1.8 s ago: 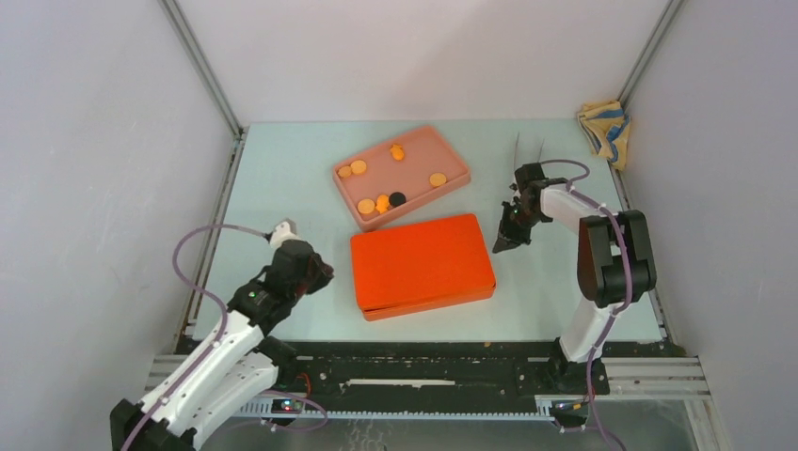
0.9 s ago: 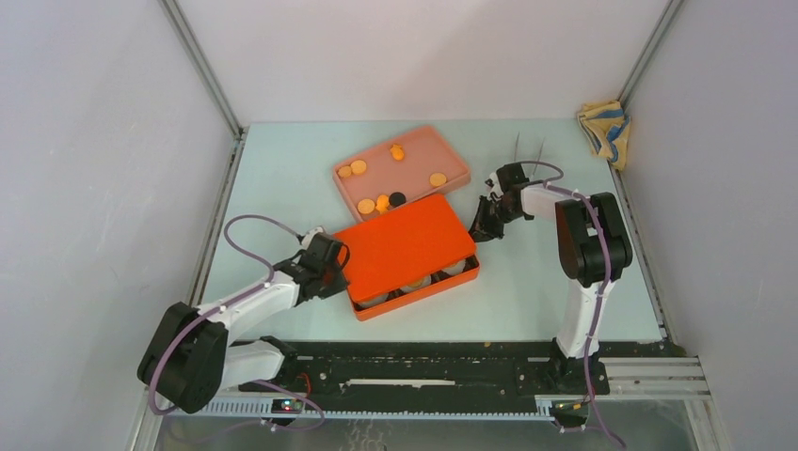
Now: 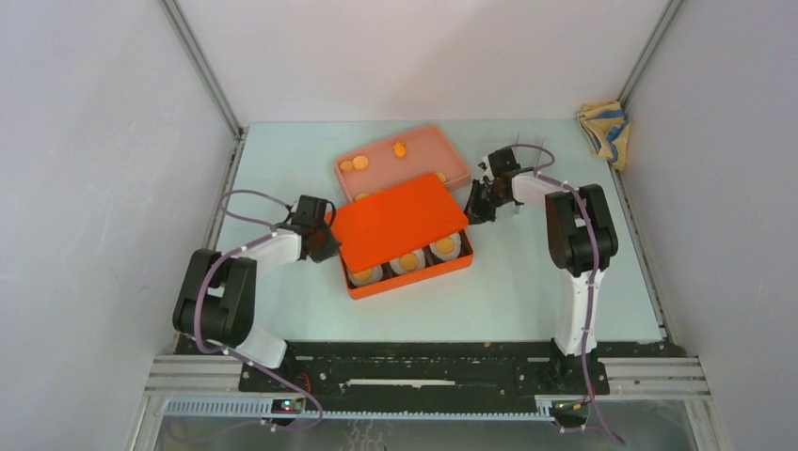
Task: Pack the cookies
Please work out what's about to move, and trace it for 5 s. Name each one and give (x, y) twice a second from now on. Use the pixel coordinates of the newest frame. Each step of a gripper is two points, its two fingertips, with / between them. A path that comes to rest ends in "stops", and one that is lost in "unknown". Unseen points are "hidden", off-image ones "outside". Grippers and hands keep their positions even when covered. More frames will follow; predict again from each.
orange box lid: (399, 222) (390, 212) (396, 214) (388, 217) (377, 220) (362, 225) (345, 232) (355, 234) (393, 222) (395, 236) (411, 226)
left gripper: (339, 245)/(337, 252) (334, 239)/(332, 245) (349, 226)/(345, 232) (354, 221)/(350, 227) (357, 217)/(354, 224) (359, 216)/(355, 222) (361, 216)/(357, 222) (344, 220)/(341, 227) (322, 232)/(319, 242) (333, 238)/(330, 247) (354, 246)/(350, 255)
right gripper: (465, 218)/(470, 223) (464, 223)/(469, 230) (455, 189)/(463, 197) (439, 185)/(447, 194) (424, 185)/(431, 194) (411, 190)/(417, 200) (395, 219)/(401, 223) (405, 210)/(409, 213) (442, 195)/(446, 199) (441, 203)/(445, 207) (456, 193)/(460, 196)

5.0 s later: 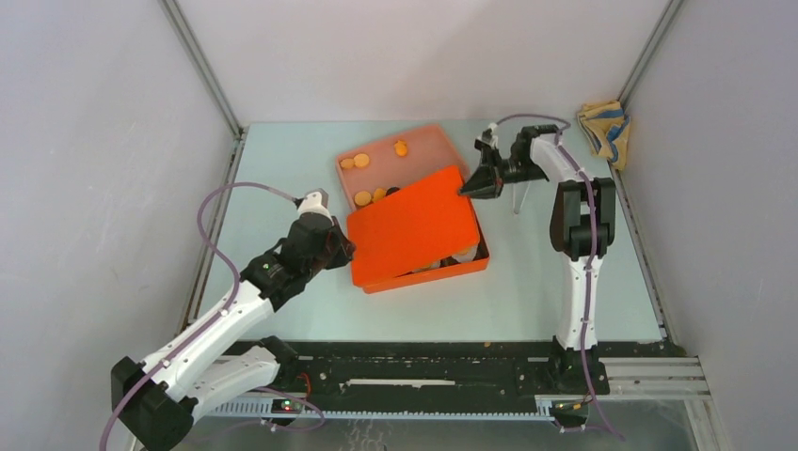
orange box lid: (413, 225) (405, 221) (415, 227) (452, 219) (449, 228) (449, 228) (440, 231) (426, 234) stops
orange box with cookies in paper cups: (419, 244) (427, 240) (445, 237) (483, 233) (485, 233) (485, 233) (462, 234) (427, 238) stops
left gripper: (355, 247)/(352, 255) (355, 240)/(353, 249) (356, 239)/(354, 248) (364, 238)/(361, 247) (377, 241)/(375, 247) (368, 244)/(364, 250) (378, 241)/(374, 248) (357, 247)/(354, 254) (353, 249)/(349, 256) (393, 249)/(389, 256) (417, 240)/(412, 247)
right gripper: (458, 192)/(461, 196) (444, 183)/(449, 185) (461, 195)/(466, 199) (506, 192)/(512, 196) (527, 212)/(532, 214) (555, 215)/(560, 217) (521, 220)/(525, 221) (482, 208)/(487, 209) (489, 209)/(494, 210) (492, 203)/(498, 205) (471, 217)/(477, 218)

